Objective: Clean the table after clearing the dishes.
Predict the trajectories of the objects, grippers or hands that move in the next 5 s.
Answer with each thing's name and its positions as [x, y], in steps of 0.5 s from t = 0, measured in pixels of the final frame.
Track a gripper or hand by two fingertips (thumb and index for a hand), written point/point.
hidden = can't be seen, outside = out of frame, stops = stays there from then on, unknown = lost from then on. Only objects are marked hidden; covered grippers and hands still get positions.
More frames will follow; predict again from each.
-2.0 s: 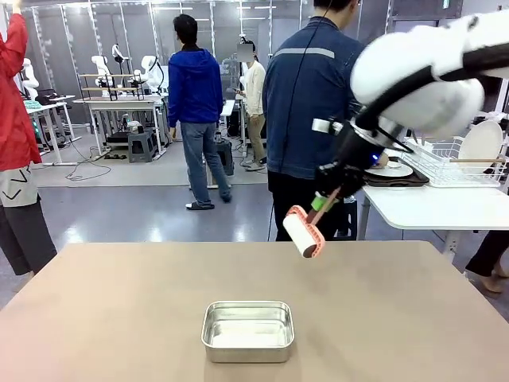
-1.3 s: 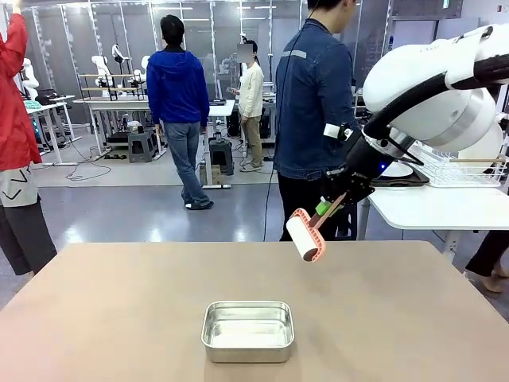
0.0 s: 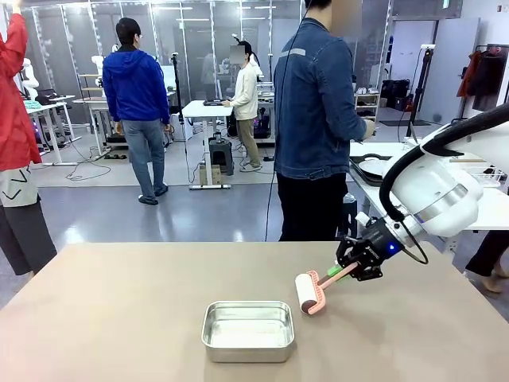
pink lint roller: [321, 289] [362, 290] [421, 291] [455, 291] [477, 270] [480, 271] [480, 271] [481, 265] [438, 226] [330, 136] [281, 185]
white plate: [386, 168] [386, 168] [386, 168] [386, 168] [386, 168] [385, 166] [378, 150] [379, 149] [380, 148] [381, 146] hidden
dark gray cloth: [366, 134] [367, 136] hidden hidden hidden [363, 127] [380, 146] [381, 142] [384, 141] [388, 143] hidden
gray utensil: [371, 130] [383, 129] [412, 123] [423, 130] [423, 141] [423, 143] [423, 143] [423, 143] [423, 143] [423, 143] hidden
hand on the left: [374, 127]/[374, 133] [380, 126]/[380, 131] [413, 117]/[416, 116] [423, 127]/[426, 128] [396, 161]/[400, 164] [386, 165]/[390, 173] [379, 138]/[374, 149] [380, 141]/[374, 150] [383, 141]/[376, 150] [388, 136]/[379, 146] outside
hand on the right: outside [377, 127]/[380, 136] outside outside outside [367, 119]/[373, 130] [390, 139]/[396, 146] [388, 136]/[393, 143] [389, 136]/[394, 142] [397, 138]/[402, 146] outside
robot's right gripper: [337, 280]/[332, 275] [375, 282]/[370, 276] [440, 280]/[432, 275] [475, 276]/[466, 273] [496, 249]/[486, 247] [497, 254]/[487, 251] [497, 254]/[487, 251] [497, 254]/[487, 251] [468, 193]/[459, 194] [336, 123]/[330, 130] [237, 204]/[236, 213]

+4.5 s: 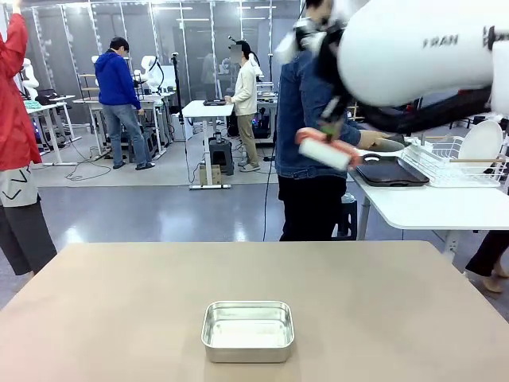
pink lint roller: [330, 136] [281, 185] [232, 234] [236, 259] [240, 289] [247, 299] [251, 303] [245, 302] stops
white plate: [381, 146] hidden hidden hidden [477, 148] [474, 148] stops
dark gray cloth: [388, 143] hidden hidden hidden hidden hidden hidden hidden hidden hidden [359, 150]
hand on the left: [388, 136]/[379, 146] outside outside outside outside outside [399, 171]/[408, 173] [309, 202]/[304, 211] [330, 198]/[323, 207] [305, 202]/[300, 211] [212, 222]/[209, 230]
hand on the right: [397, 138]/[402, 146] outside outside outside outside outside outside outside outside outside [317, 216]/[319, 224]
robot's right gripper: [336, 123]/[330, 130] [237, 204]/[236, 213] [235, 216]/[236, 225] [238, 237]/[239, 245] [240, 269]/[240, 275] [246, 290]/[245, 295] [249, 287]/[248, 292] [244, 288]/[243, 292] [246, 276]/[241, 294] [246, 261]/[241, 280] [251, 236]/[246, 256]

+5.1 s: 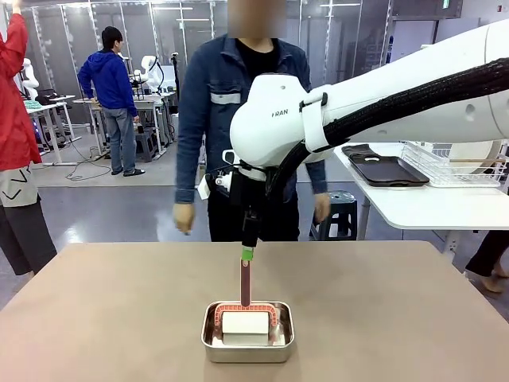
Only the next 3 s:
hand on the left: [191, 227]/[188, 235] [201, 226]/[198, 234] [202, 229]/[200, 236] [199, 235]/[196, 240] [192, 237]/[188, 243] [184, 238]/[180, 244] [182, 238]/[178, 244]
hand on the right: [317, 216]/[319, 224] [301, 228]/[304, 235] [295, 234]/[299, 241] [296, 236]/[300, 243] [287, 238]/[292, 244] [276, 238]/[281, 244] [274, 238]/[279, 244]
robot's right gripper: [251, 236]/[246, 257] [251, 241]/[246, 261] [251, 239]/[245, 259] [291, 192]/[282, 184] [399, 206]/[407, 174] outside outside

